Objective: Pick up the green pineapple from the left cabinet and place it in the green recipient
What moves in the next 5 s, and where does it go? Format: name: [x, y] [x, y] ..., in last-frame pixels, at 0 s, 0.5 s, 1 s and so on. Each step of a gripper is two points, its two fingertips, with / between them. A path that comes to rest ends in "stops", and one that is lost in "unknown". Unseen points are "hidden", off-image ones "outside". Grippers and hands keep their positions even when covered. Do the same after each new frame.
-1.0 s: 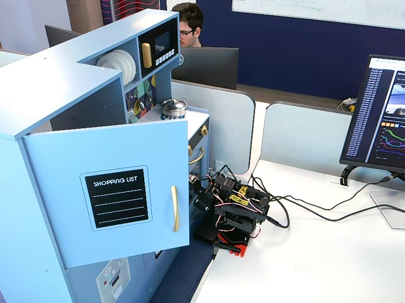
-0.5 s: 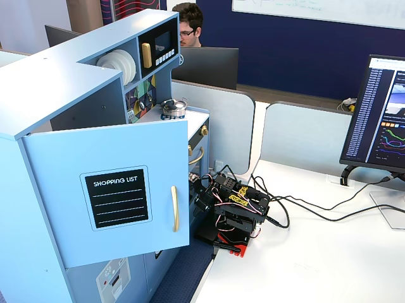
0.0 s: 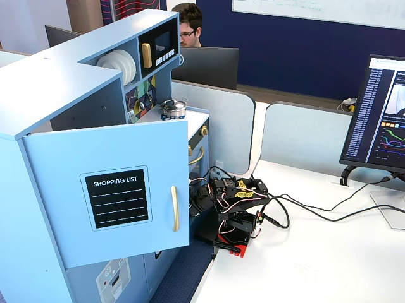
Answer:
black robot gripper: [166, 213]/[168, 210] [156, 199]/[158, 194] [140, 196]/[143, 186] [123, 193]/[128, 178] [116, 192]/[121, 178] [110, 191]/[114, 178] [106, 188]/[109, 179] [122, 174]/[125, 165] [154, 163]/[158, 155] [141, 134]/[147, 127] [133, 126]/[141, 119]

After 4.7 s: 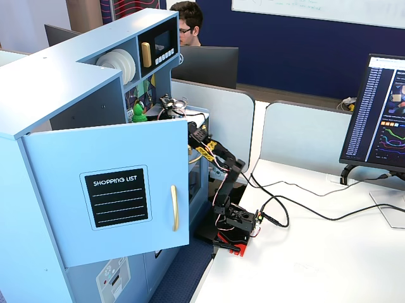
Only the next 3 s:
black robot gripper: [136, 122]/[142, 116] [131, 128]/[140, 120] [136, 133]/[146, 125] [157, 160]/[163, 154] [172, 200]/[174, 196] [174, 206]/[175, 203] [175, 210]/[177, 208]

